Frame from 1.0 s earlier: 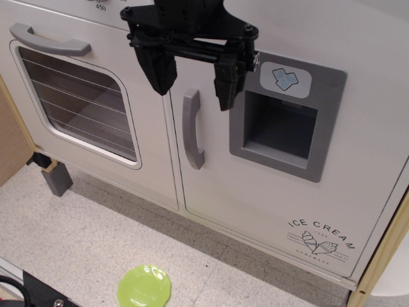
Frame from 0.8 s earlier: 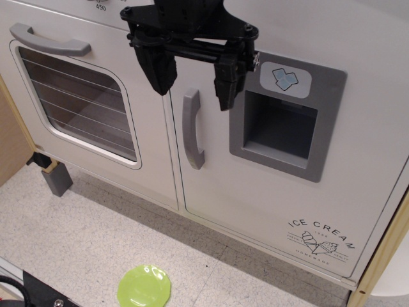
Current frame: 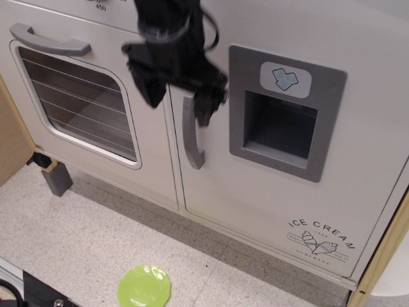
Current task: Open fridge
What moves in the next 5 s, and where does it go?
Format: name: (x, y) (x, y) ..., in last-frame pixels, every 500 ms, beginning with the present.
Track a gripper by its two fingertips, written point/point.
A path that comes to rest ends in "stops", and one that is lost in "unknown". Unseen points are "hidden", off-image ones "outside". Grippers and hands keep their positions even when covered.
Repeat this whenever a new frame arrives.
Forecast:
white toy fridge door: (280, 120) (280, 120) (280, 120) (280, 120) (280, 120) (275, 125) (270, 130) (272, 129) stops
black robot gripper: (154, 107)/(203, 127) (156, 120)/(201, 139) (162, 125)/(205, 143) (173, 127)/(201, 137) (178, 126)/(194, 131) (159, 146)/(186, 157) (141, 166)/(179, 184) (99, 148)/(144, 153) (57, 130)/(109, 123) (67, 118)/(117, 103) (91, 116)/(139, 98)

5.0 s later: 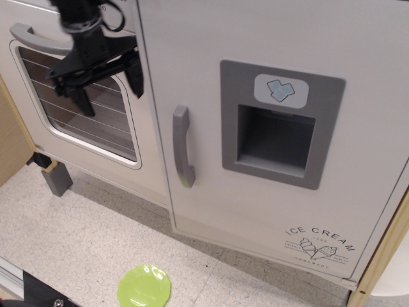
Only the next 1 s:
black robot gripper: (91, 116)/(139, 98) (110, 104)/(157, 85) (96, 118)/(152, 106)

